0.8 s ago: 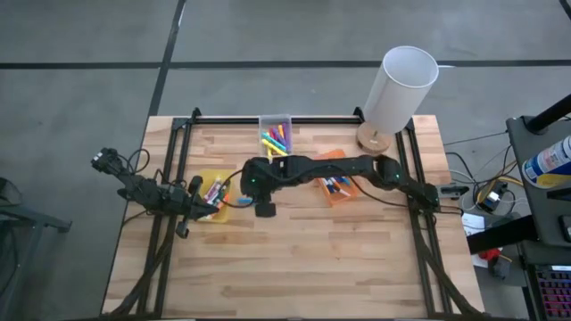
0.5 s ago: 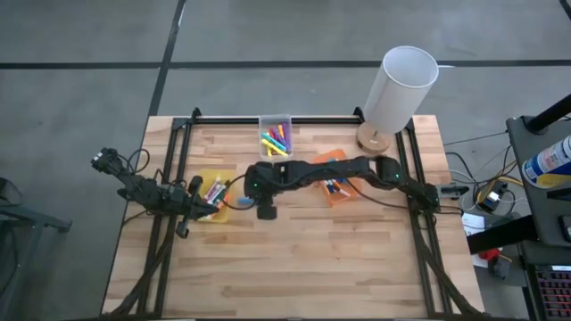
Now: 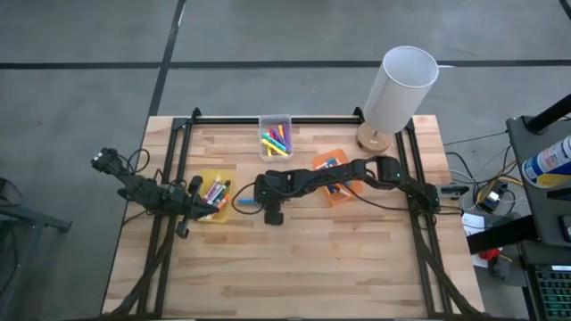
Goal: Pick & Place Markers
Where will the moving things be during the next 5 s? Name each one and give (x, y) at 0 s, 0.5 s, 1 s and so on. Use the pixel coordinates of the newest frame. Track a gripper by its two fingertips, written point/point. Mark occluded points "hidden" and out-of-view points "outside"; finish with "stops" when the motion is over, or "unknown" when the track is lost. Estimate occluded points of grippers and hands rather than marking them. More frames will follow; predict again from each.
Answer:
blue marker: (252, 201) (249, 196) hidden hidden hidden hidden (276, 161) stops
clear plastic box of markers: (275, 137) (275, 137) (275, 137) (275, 137) (275, 137) (275, 139) (274, 157) (275, 162) stops
robot's right gripper: (263, 206)/(264, 200) (260, 200)/(261, 198) (262, 162)/(264, 160) (276, 142)/(279, 140) (280, 148)/(283, 147) (274, 151)/(282, 144) (271, 174)/(272, 173) (261, 221)/(261, 221) (298, 210)/(298, 210) (342, 188)/(342, 188) (358, 182)/(358, 182)

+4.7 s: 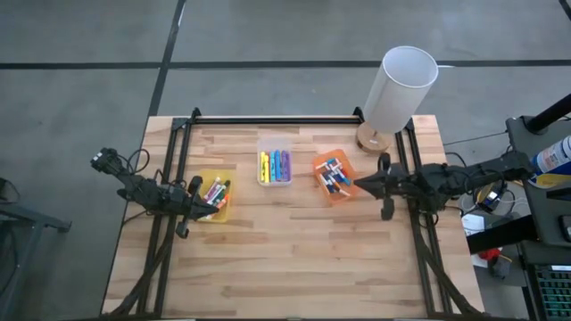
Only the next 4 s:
robot's right gripper: (352, 184)/(352, 184) (357, 182)/(357, 182) (355, 188)/(355, 188) (363, 194)/(363, 194) stops

